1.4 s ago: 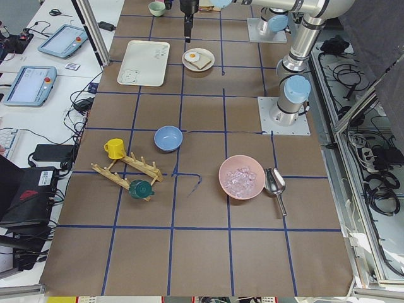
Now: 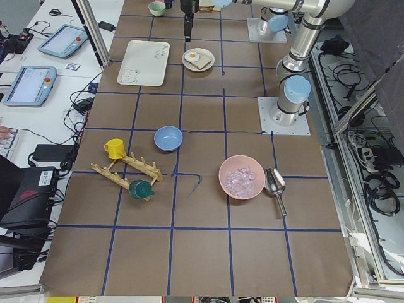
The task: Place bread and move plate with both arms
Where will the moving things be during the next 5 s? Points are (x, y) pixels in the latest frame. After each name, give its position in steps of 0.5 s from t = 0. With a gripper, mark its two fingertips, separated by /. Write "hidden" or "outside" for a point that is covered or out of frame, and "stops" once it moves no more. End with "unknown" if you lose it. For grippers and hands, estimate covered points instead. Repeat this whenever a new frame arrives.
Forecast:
robot's right gripper: outside outside outside outside outside outside outside (206, 1)/outside (206, 2)/outside stops

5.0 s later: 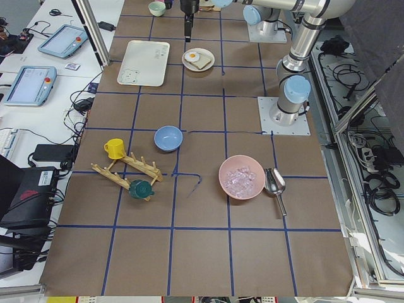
loose bread slice: (206, 3) (206, 2) (205, 1) (203, 6) (198, 21) (193, 36) (192, 47) (196, 53) (197, 57) stops
robot's left gripper: (188, 43)/(189, 30) (188, 42)/(189, 30) (188, 42)/(189, 30) (188, 42)/(189, 30) (188, 43)/(189, 30) (188, 44)/(189, 31) (188, 44)/(189, 31) (187, 45)/(188, 32) (189, 46)/(188, 33) (194, 57)/(191, 44) (204, 71)/(201, 60)
robot's right gripper: (206, 3)/(206, 3) (206, 3)/(206, 3) outside outside (195, 4)/(195, 4) (193, 28)/(193, 28) (199, 43)/(199, 43) (202, 49)/(203, 48) (198, 47)/(200, 45) (180, 21)/(183, 16) outside

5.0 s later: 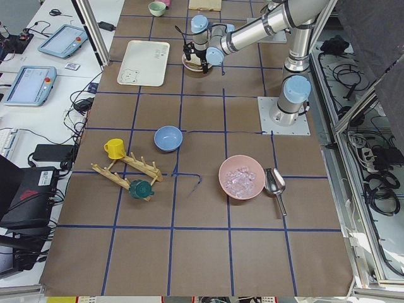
loose bread slice: (197, 58) (197, 58) (197, 58) (196, 58) (191, 55) (185, 52) (171, 51) (155, 51) (146, 53) (145, 56) (144, 59)
cream plate with bread and fried egg: (198, 60) (198, 60) (198, 60) (198, 60) (192, 56) (187, 52) (172, 52) (156, 52) (147, 54) (146, 58) (145, 61)
robot's left gripper: (205, 72)/(202, 61) (204, 74)/(201, 63) (202, 75)/(200, 67) (200, 73)/(199, 69) (198, 70)/(198, 69) (194, 64)/(194, 63) (176, 57)/(176, 57) (155, 61)/(154, 61) (150, 70)/(149, 69) (153, 68)/(150, 59) (171, 51)/(167, 37)

